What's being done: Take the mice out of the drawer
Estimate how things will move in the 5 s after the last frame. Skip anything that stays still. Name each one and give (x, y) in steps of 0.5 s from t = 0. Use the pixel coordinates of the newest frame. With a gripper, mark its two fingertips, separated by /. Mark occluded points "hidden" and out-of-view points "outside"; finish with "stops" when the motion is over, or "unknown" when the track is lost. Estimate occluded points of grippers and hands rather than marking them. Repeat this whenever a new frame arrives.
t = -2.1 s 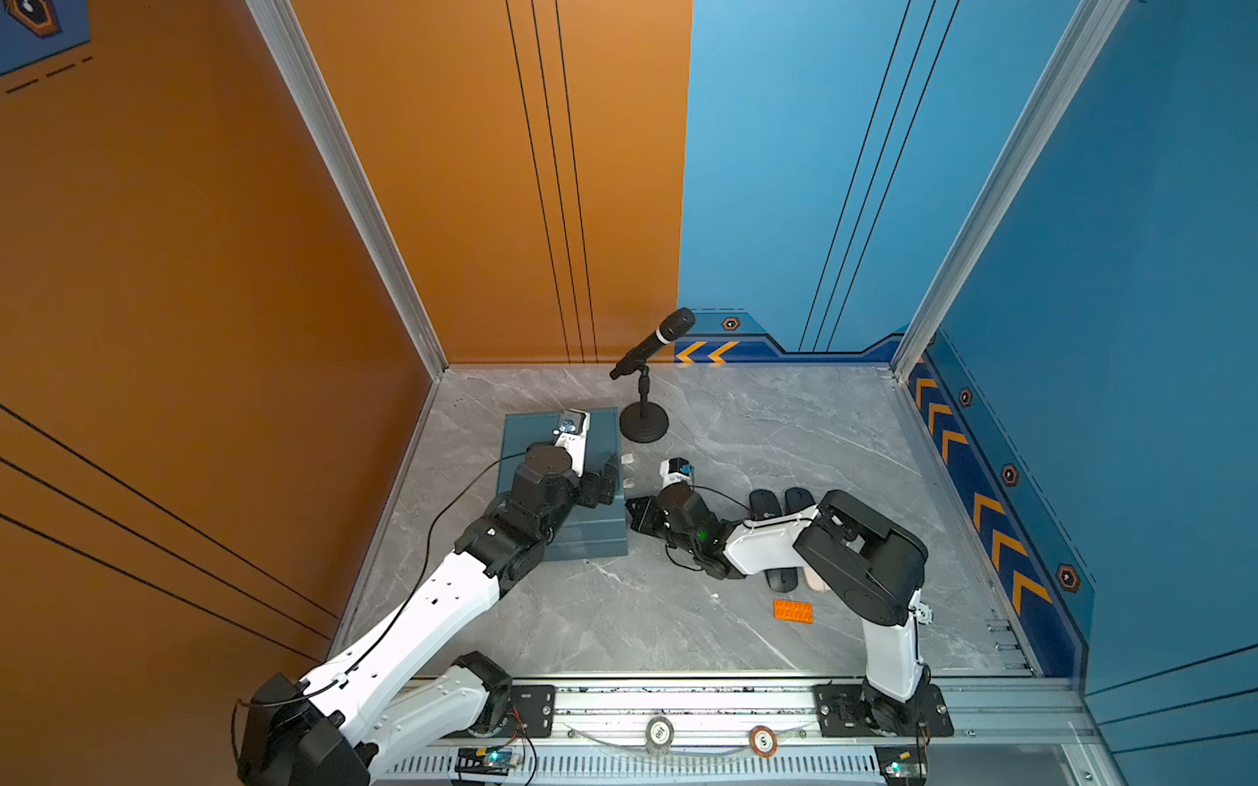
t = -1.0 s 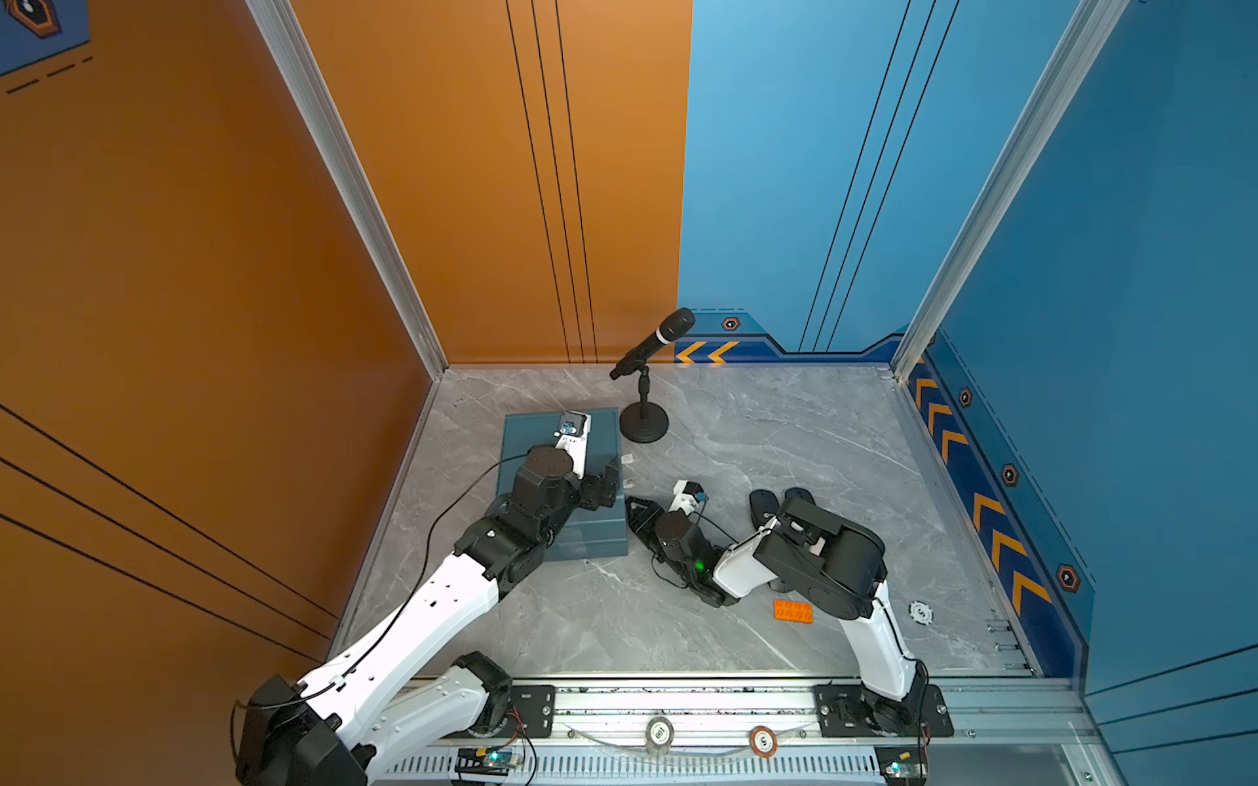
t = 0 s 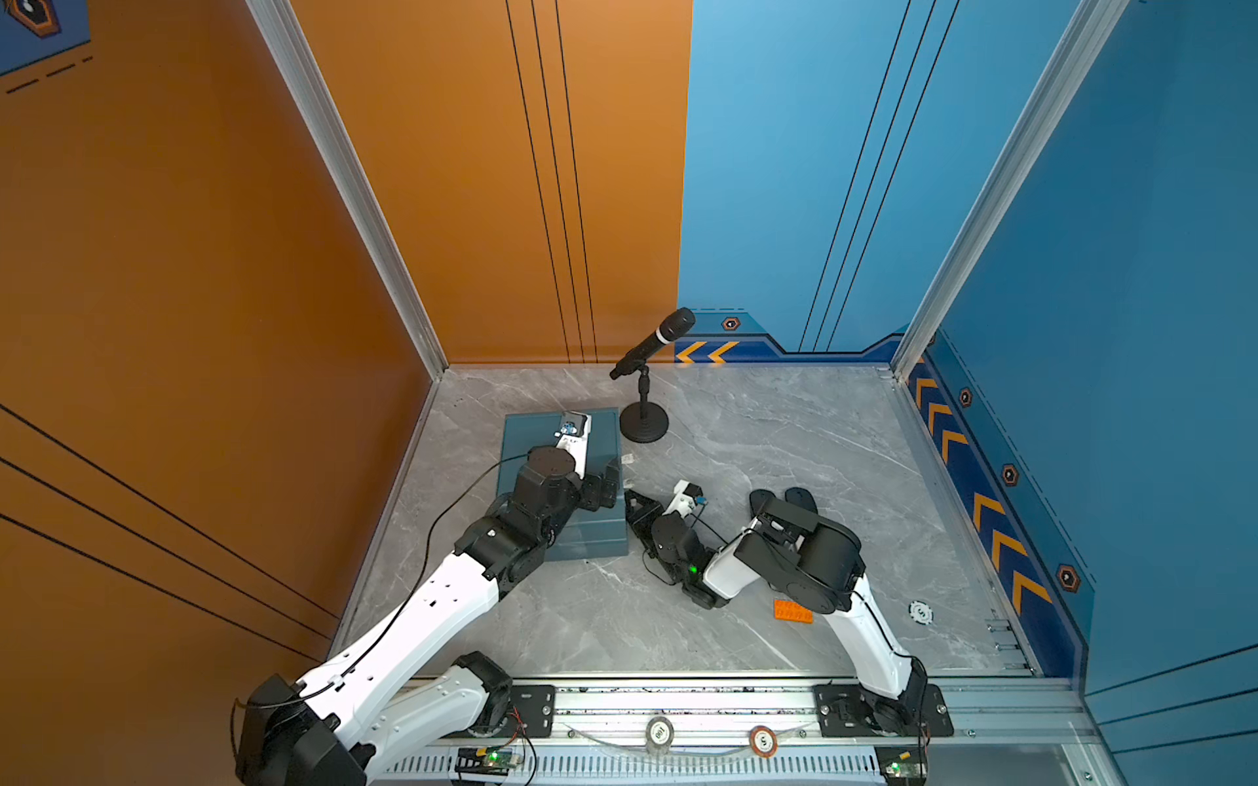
teal drawer: hidden hidden (588, 507) (588, 507) (588, 507) (588, 507) (602, 506) (617, 505) (645, 501) stops
robot's right gripper: (628, 496)/(628, 497) (631, 496)/(632, 497) (642, 499)/(642, 500) (673, 500)/(674, 501) (635, 486)/(662, 493) (634, 507)/(664, 508) (631, 518)/(664, 517) (669, 511)/(705, 509) (707, 502)/(744, 503) (680, 499)/(723, 497) (685, 512)/(726, 509)

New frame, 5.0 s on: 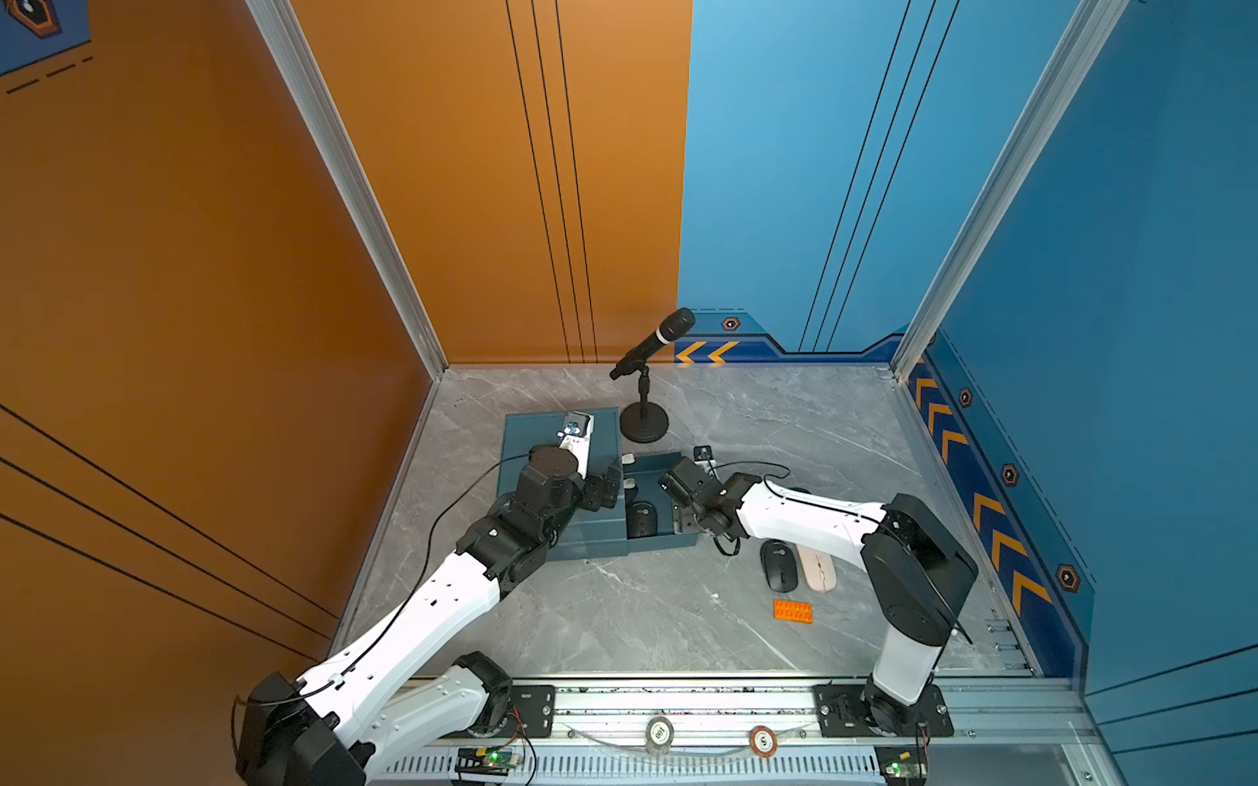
dark grey mouse: (641, 519) (656, 517) (662, 517) (664, 517) (664, 517) (664, 517) (667, 511) (674, 493) (704, 500) (738, 545) (748, 570)
robot's right gripper: (685, 512)/(726, 509) (711, 507)/(751, 507) (712, 496)/(754, 497) (655, 490)/(695, 488) (646, 508)/(684, 504) (650, 519)/(681, 513) (655, 512)/(678, 507) (665, 483)/(690, 481) (687, 481)/(713, 479) (739, 543)/(766, 542) (732, 560)/(757, 560)

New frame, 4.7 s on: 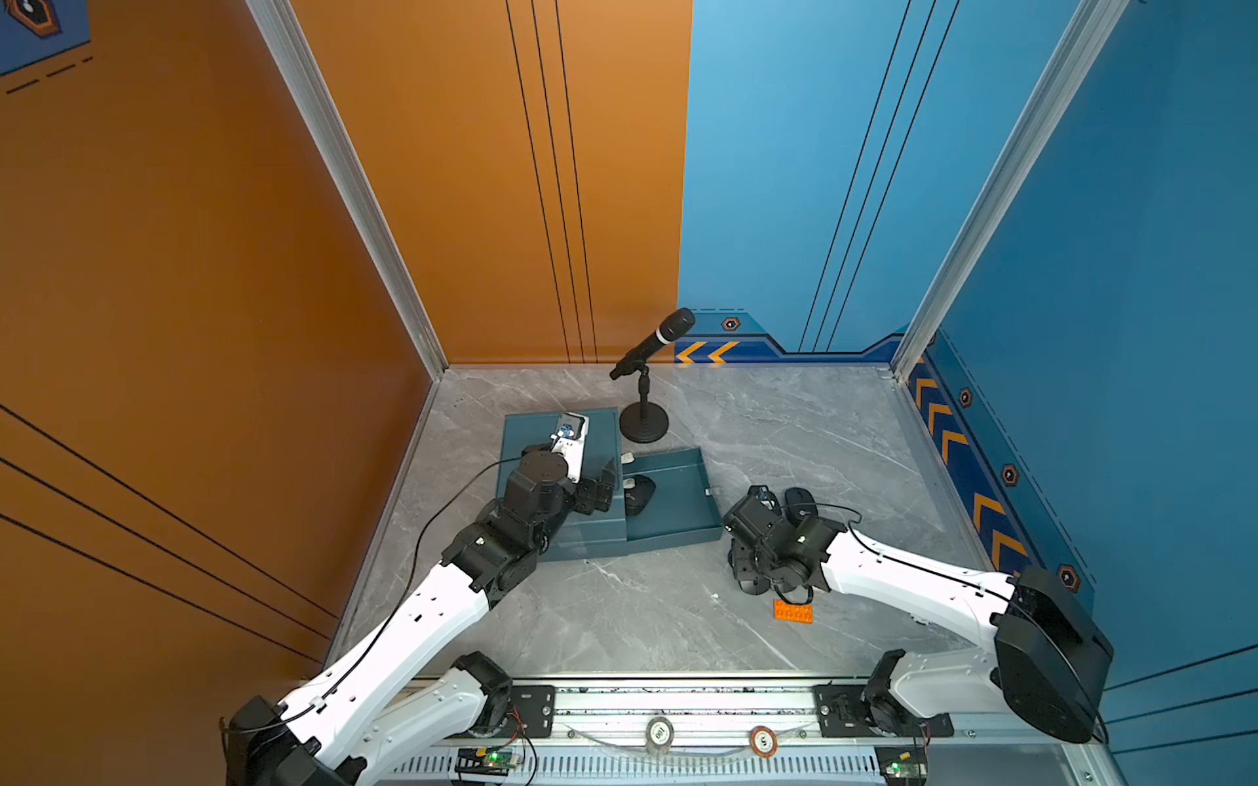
robot's right gripper: (738, 558)/(764, 557) (732, 561)/(757, 561) (733, 565)/(759, 564) (730, 568)/(762, 566) (715, 539)/(747, 539) (647, 501)/(680, 506) (630, 499)/(663, 508) (625, 482)/(658, 493) (624, 479)/(657, 485) (640, 498)/(674, 493) (648, 505)/(677, 500)

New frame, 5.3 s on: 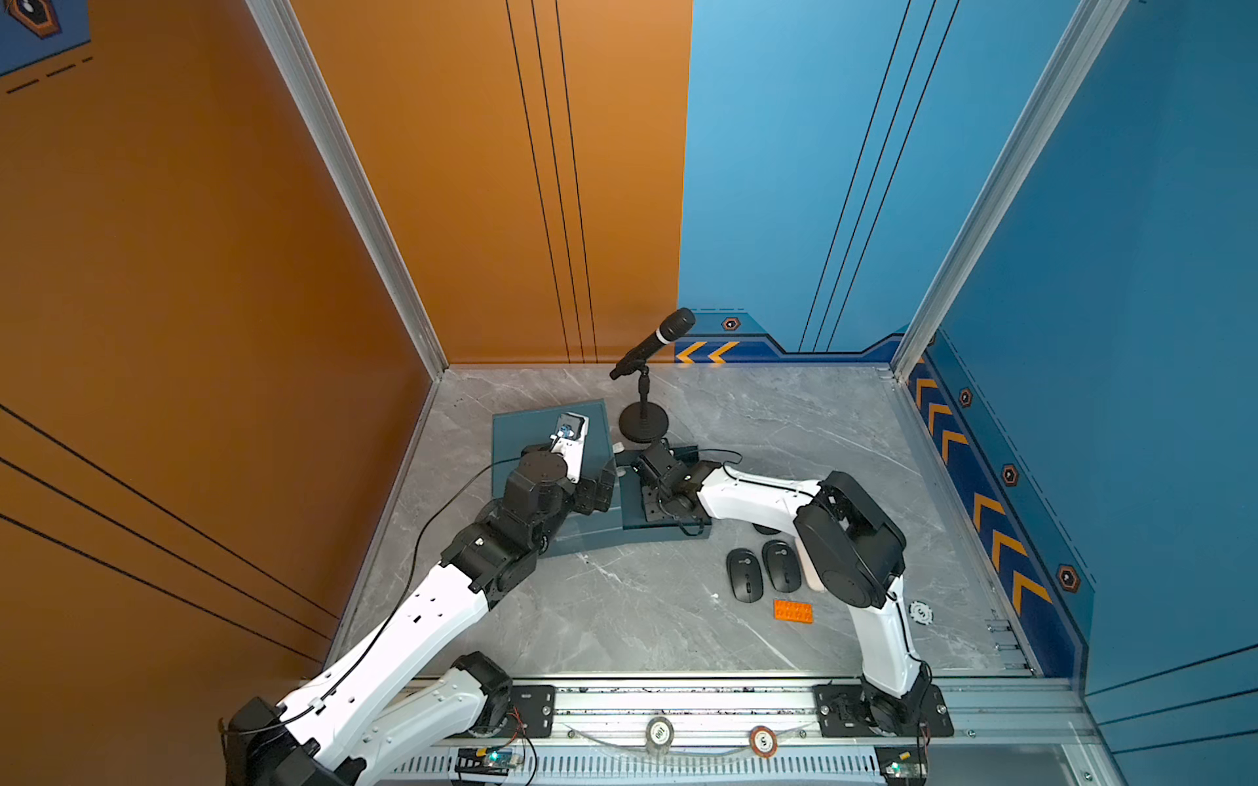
black mouse: (657, 501) (680, 476) (741, 508) (739, 518) stops
robot's left gripper: (558, 445)/(611, 461) (558, 445)/(611, 462) (558, 445)/(612, 462) (559, 445)/(612, 463) (559, 445)/(612, 463) (559, 445)/(612, 463) (558, 445)/(612, 462) (514, 424)/(573, 431) (437, 454)/(494, 436) (486, 459)/(537, 447) (498, 458)/(548, 451)
robot's right gripper: (650, 504)/(672, 500) (674, 474)/(698, 472) (746, 515)/(771, 517) (734, 526)/(758, 526) (725, 528)/(748, 527) (720, 525)/(752, 524) (715, 506)/(759, 505) (731, 480)/(781, 485) (730, 472)/(777, 478) (713, 476)/(759, 477) (691, 478)/(736, 475)

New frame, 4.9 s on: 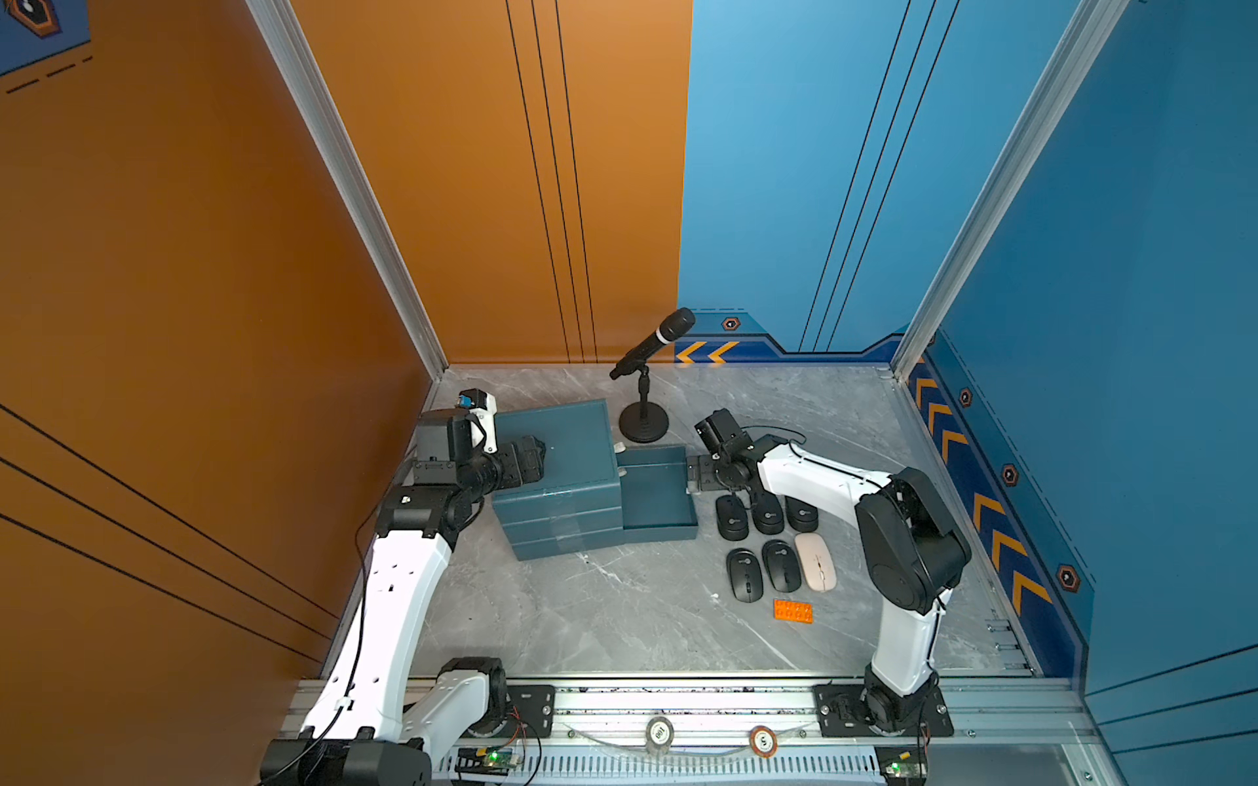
teal drawer cabinet: (556, 477) (571, 474) (576, 474) (578, 474) (587, 474) (609, 478) (627, 486) stops
teal drawer: (647, 493) (622, 495) (600, 497) hidden hidden hidden hidden hidden hidden hidden hidden
robot's left gripper: (495, 456)/(545, 448) (512, 459)/(561, 454) (516, 461)/(565, 458) (517, 462)/(565, 459) (530, 463)/(578, 463) (553, 468)/(603, 471) (574, 477)/(625, 482) (575, 483)/(626, 485) (546, 475)/(600, 476) (459, 477)/(514, 465) (464, 490)/(515, 479)
robot's right gripper: (693, 476)/(738, 474) (671, 486)/(716, 481) (646, 494)/(690, 489) (637, 502)/(680, 497) (643, 506)/(686, 501) (670, 503)/(716, 498) (693, 516)/(742, 509) (696, 515)/(745, 508) (708, 487)/(759, 484) (835, 453)/(892, 472) (866, 487)/(921, 508)

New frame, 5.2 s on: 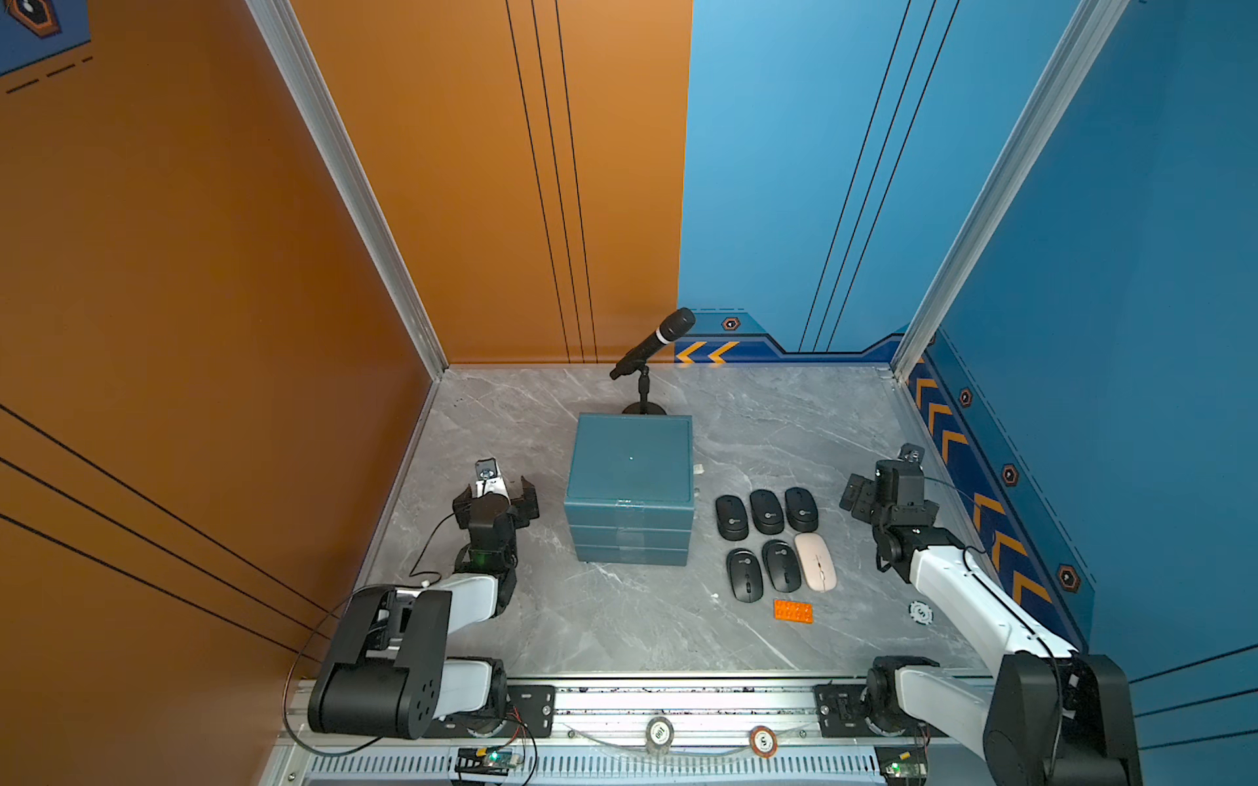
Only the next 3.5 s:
robot's left gripper: (472, 489)/(521, 480) (485, 482)/(532, 477) (489, 475)/(536, 471) stops
robot's right gripper: (858, 485)/(911, 505) (840, 469)/(891, 480) (808, 468)/(857, 470) stops

